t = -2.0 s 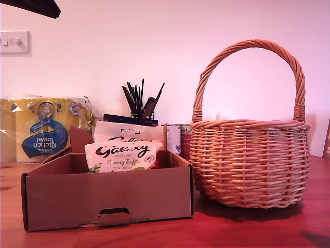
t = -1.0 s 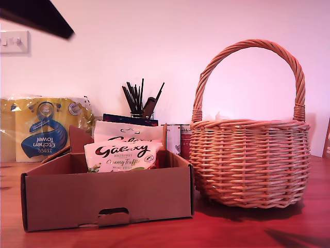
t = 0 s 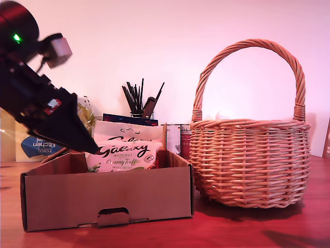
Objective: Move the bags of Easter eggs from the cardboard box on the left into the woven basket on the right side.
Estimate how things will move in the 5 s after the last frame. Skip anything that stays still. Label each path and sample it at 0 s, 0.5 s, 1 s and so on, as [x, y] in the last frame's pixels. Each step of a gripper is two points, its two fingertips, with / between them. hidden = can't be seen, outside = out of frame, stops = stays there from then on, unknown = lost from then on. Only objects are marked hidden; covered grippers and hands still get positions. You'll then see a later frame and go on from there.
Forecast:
white Galaxy mini eggs bag: [123, 173] [127, 167] [138, 157] [140, 157] [144, 158] [140, 100] [194, 84] [249, 69] hidden hidden hidden
white Galaxy mini eggs bag: [128, 156] [128, 156] [128, 155] [127, 156] [128, 159] [125, 165] [123, 171] [121, 177] stops
cardboard box: [108, 183] [108, 183] [120, 186] stops
left gripper: [99, 150]/[95, 153] [111, 151]/[103, 155] [127, 150]/[113, 154] [141, 164]/[126, 164] [151, 181]/[137, 178] [142, 106]/[133, 105] [195, 88]/[187, 89] [248, 70]/[240, 72] [254, 92]/[238, 97] [253, 77]/[236, 85] [171, 88]/[161, 94]

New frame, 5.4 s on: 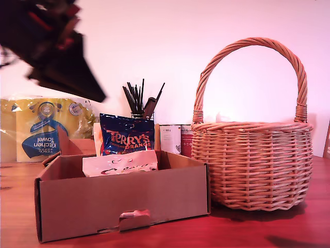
white Galaxy mini eggs bag: [121, 177] [121, 177] [121, 177] [122, 177] [124, 176] [124, 179] [125, 182] [134, 183] [139, 183] [140, 155] [175, 87]
blue Terry's mini eggs bag: [127, 152] [127, 152] [127, 152] [127, 153] [126, 153] [127, 153] [130, 153] [133, 153] stops
cardboard box: [123, 187] [123, 187] [123, 187] [123, 187] [123, 187] [123, 187] [124, 187] [131, 188] [137, 189] stops
left gripper: [105, 98]/[102, 101] [103, 131]/[99, 134] [107, 152]/[102, 154] [115, 160]/[107, 163] [117, 154]/[107, 160] [117, 177]/[106, 178] [118, 193]/[107, 191] [128, 196]/[116, 194] [131, 197]/[123, 195] [129, 160]/[123, 159] [154, 90]/[148, 92]

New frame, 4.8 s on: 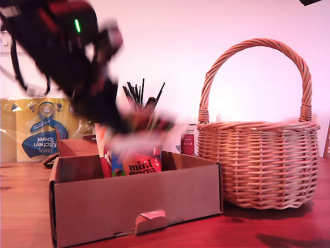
white Galaxy mini eggs bag: [141, 133] [226, 68] [260, 75] hidden hidden hidden hidden hidden hidden hidden hidden
blue Terry's mini eggs bag: [135, 153] [135, 153] [135, 153] [135, 153] [135, 153] [135, 153] [135, 153] [135, 153] [135, 153] [139, 150] [147, 152]
left gripper: [128, 133]/[123, 132] [209, 77]/[202, 79] [246, 87]/[240, 88] [250, 100]/[245, 102] [256, 101]/[251, 104] [195, 56]/[190, 56] [168, 91]/[159, 90] [142, 127]/[128, 124] [138, 156]/[122, 154] [146, 158]/[132, 157] [158, 171]/[145, 168]

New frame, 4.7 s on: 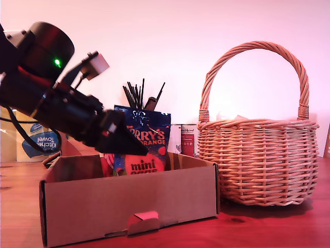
blue Terry's mini eggs bag: [141, 147] [149, 153] [155, 144] [192, 88] [232, 63] [260, 82] [261, 96] [259, 103] [257, 105] [255, 106] [254, 107]
left gripper: [148, 152]/[135, 152] [160, 176]/[149, 174] [165, 163]/[157, 163] [197, 102]/[190, 102] [235, 75]/[227, 75] [265, 91]/[253, 92] [269, 97]/[251, 101] [265, 101]/[247, 105] [228, 103]/[214, 106] [172, 104]/[163, 107] [116, 105]/[112, 108]

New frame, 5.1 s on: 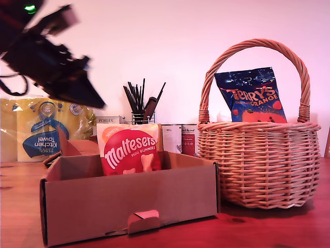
blue Terry's mini eggs bag: [254, 107] [254, 107] [254, 107] [254, 107] [254, 107] [254, 107] [254, 107] [254, 108] [262, 124] hidden hidden
red Maltesers mini bunnies bag: [128, 154] [130, 153] [132, 152] [140, 148] [138, 148] [145, 125] [175, 50] [225, 55] [246, 78] [260, 88] [262, 88]
cardboard box: [128, 188] [128, 188] [128, 188] [128, 188] [129, 188] [132, 187] [136, 187] stops
left gripper: [105, 105]/[102, 108] [116, 117]/[107, 119] [128, 129]/[113, 130] [154, 146]/[131, 145] [150, 175]/[140, 173] [151, 144]/[143, 143] [180, 61]/[171, 62] [230, 70]/[219, 71] [253, 97]/[239, 98] [269, 114]/[246, 115] [273, 108]/[245, 115]

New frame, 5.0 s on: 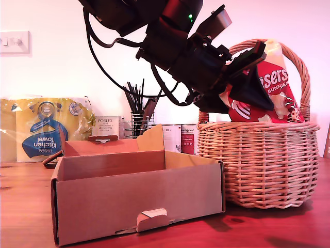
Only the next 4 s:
red Maltesers mini bunnies bag: [262, 88] [263, 89] [260, 92] [252, 98] [245, 108] [242, 110] [242, 108] stops
left gripper: [273, 108]/[245, 115] [280, 109]/[243, 114] [278, 94]/[236, 96] [253, 65]/[220, 67] [212, 70]/[187, 76] [178, 42]/[157, 50] [145, 44]/[138, 47] [81, 30]/[78, 33] [56, 8]/[54, 11]
right gripper: outside [260, 39]/[264, 43] [248, 68]/[252, 71] [258, 84]/[261, 87] [252, 106]/[256, 109] [254, 103]/[258, 106] [285, 58]/[289, 62] outside outside

